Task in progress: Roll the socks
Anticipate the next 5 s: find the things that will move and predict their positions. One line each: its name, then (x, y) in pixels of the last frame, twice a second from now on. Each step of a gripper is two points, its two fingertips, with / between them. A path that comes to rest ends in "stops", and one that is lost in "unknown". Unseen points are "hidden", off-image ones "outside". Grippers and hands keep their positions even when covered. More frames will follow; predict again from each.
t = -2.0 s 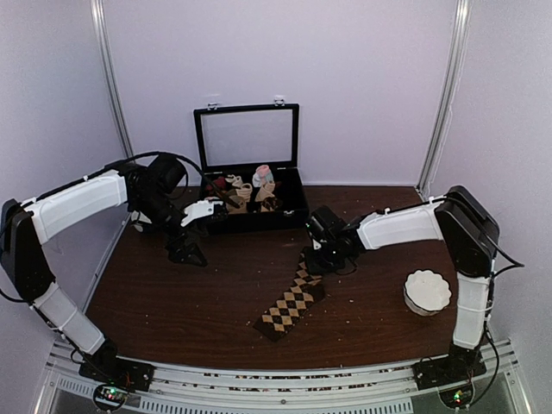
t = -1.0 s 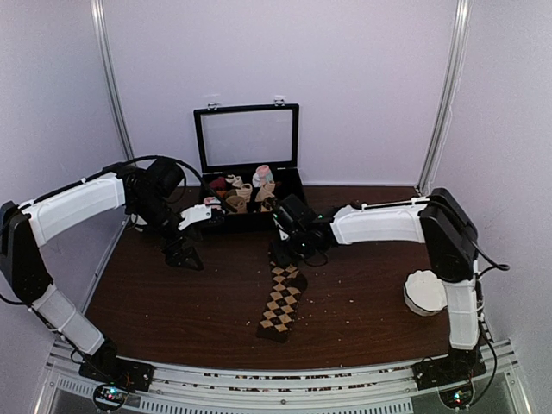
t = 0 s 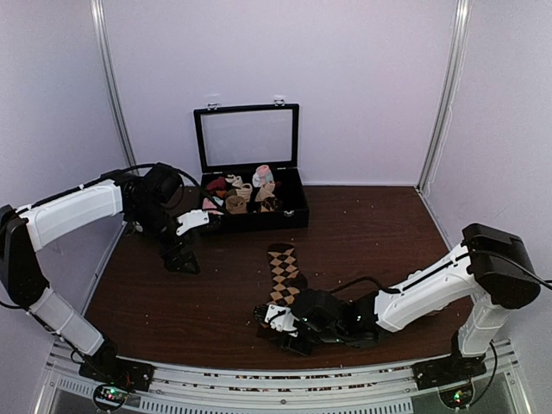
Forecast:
brown argyle socks: (282, 295) (282, 295) (282, 295) (282, 293) (284, 286) stops
left gripper: (181, 271)/(198, 273) (180, 273)/(198, 276) (187, 285)/(206, 287) (202, 303)/(220, 308) (229, 311)/(245, 319) (245, 321)/(259, 327) (244, 320)/(260, 325) (246, 320)/(260, 326) (247, 320)/(261, 325) (248, 320)/(263, 324) (252, 318)/(264, 323)
right gripper: (278, 342)/(303, 355) (279, 346)/(309, 361) (279, 342)/(308, 357) (278, 333)/(304, 345) (278, 323)/(290, 330) (277, 321)/(287, 327) (277, 321)/(287, 326) (276, 321)/(288, 328) (276, 321)/(288, 328) (277, 321)/(288, 326) (302, 308)/(315, 322)

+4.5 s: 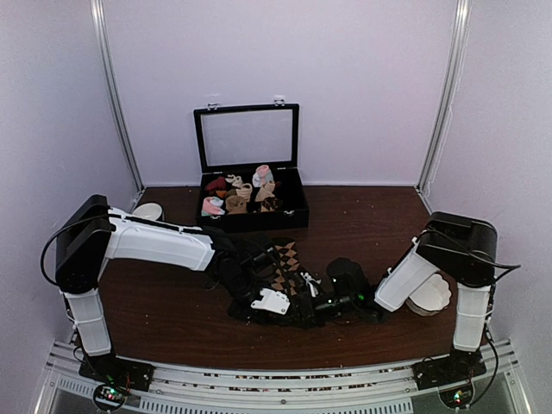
left gripper: (248, 320)/(263, 324) (252, 318)/(264, 323) (256, 316)/(266, 322) (260, 315)/(269, 322) (264, 322)/(280, 327) (265, 322)/(281, 327) (264, 322)/(279, 327) (260, 320)/(272, 326) (247, 306)/(256, 313) (241, 308)/(257, 317) (250, 315)/(264, 322)
right gripper: (277, 321)/(288, 326) (302, 308)/(315, 322) (328, 295)/(342, 319) (340, 293)/(357, 322) (297, 331)/(323, 352) (284, 333)/(309, 352) (284, 334)/(307, 352) (284, 329)/(309, 349) (275, 320)/(301, 337) (276, 311)/(288, 318) (276, 310)/(286, 316)

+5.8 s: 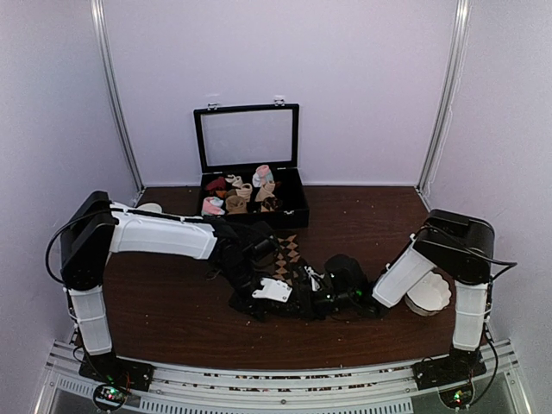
left gripper: (249, 314)/(263, 321) (257, 311)/(268, 318) (263, 311)/(272, 316) (264, 315)/(273, 318) (262, 320)/(271, 322) (260, 323)/(270, 325) (261, 322)/(269, 323) (261, 319)/(269, 319) (261, 318)/(269, 318) (261, 313)/(270, 315) (222, 274)/(240, 274)
right gripper: (277, 310)/(287, 316) (279, 312)/(289, 318) (282, 314)/(293, 320) (293, 319)/(306, 330) (307, 325)/(322, 345) (313, 342)/(336, 365) (287, 355)/(297, 367) (289, 350)/(299, 357) (289, 340)/(305, 346) (286, 333)/(303, 339) (269, 323)/(291, 329)

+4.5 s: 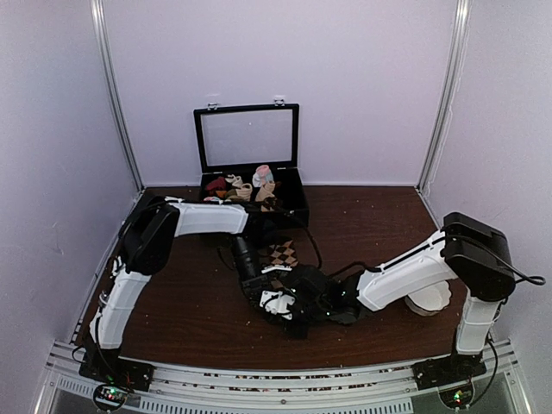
left gripper: (261, 312)/(270, 315) (219, 271)/(238, 271) (210, 241)/(230, 239) (233, 308)/(251, 318) (252, 318)/(268, 327) (261, 315)/(276, 320) (261, 314)/(276, 320) (260, 318)/(274, 322) (262, 318)/(277, 322) (267, 313)/(280, 317) (268, 312)/(280, 318)
right gripper: (285, 333)/(303, 338) (268, 323)/(290, 329) (281, 320)/(291, 327) (285, 317)/(294, 323) (287, 315)/(296, 321) (289, 315)/(298, 321) (289, 315)/(298, 321) (290, 315)/(299, 321) (291, 315)/(301, 321) (297, 316)/(307, 321) (310, 316)/(322, 323)

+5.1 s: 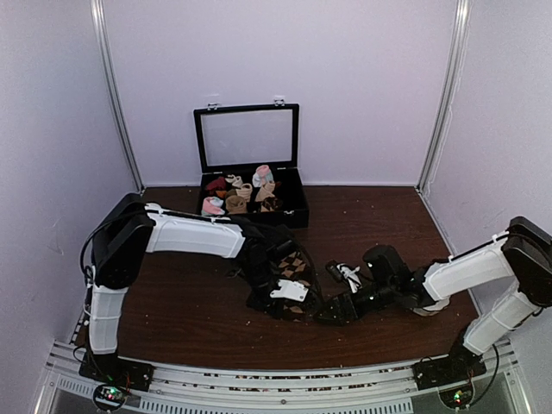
left gripper: (268, 311)/(279, 318) (269, 316)/(280, 321) (270, 321)/(280, 324) (269, 323)/(279, 325) (265, 323)/(274, 325) (259, 319)/(268, 322) (251, 312)/(262, 320) (257, 318)/(267, 325) (259, 316)/(269, 324) (261, 314)/(272, 321) (261, 313)/(273, 319)
right gripper: (314, 317)/(326, 323) (309, 326)/(326, 336) (304, 335)/(327, 348) (300, 341)/(323, 351) (301, 333)/(322, 345) (296, 325)/(315, 336) (282, 317)/(298, 323) (281, 314)/(291, 319) stops

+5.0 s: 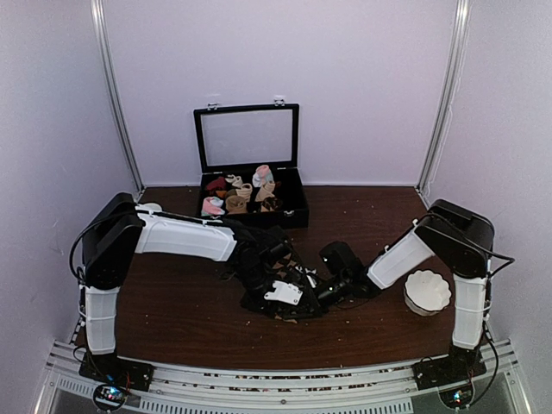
brown argyle socks: (285, 282) (285, 282) (285, 282) (285, 282) (285, 282) (285, 282) (285, 282) (285, 282) (285, 284) (280, 286) (275, 288)
left gripper: (261, 313)/(273, 319) (261, 314)/(274, 322) (261, 314)/(274, 322) (261, 303)/(273, 309) (262, 315)/(275, 323) (262, 316)/(274, 323) (262, 313)/(274, 319) (265, 311)/(277, 318) (267, 314)/(277, 321) (262, 319)/(273, 323) (257, 325)/(269, 325)
right gripper: (282, 313)/(292, 318) (282, 313)/(292, 318) (282, 313)/(292, 318) (281, 313)/(292, 318) (283, 313)/(293, 318) (283, 313)/(293, 318) (284, 313)/(294, 318) (286, 313)/(297, 319) (298, 312)/(311, 321) (322, 307)/(336, 324) (346, 301)/(362, 328)

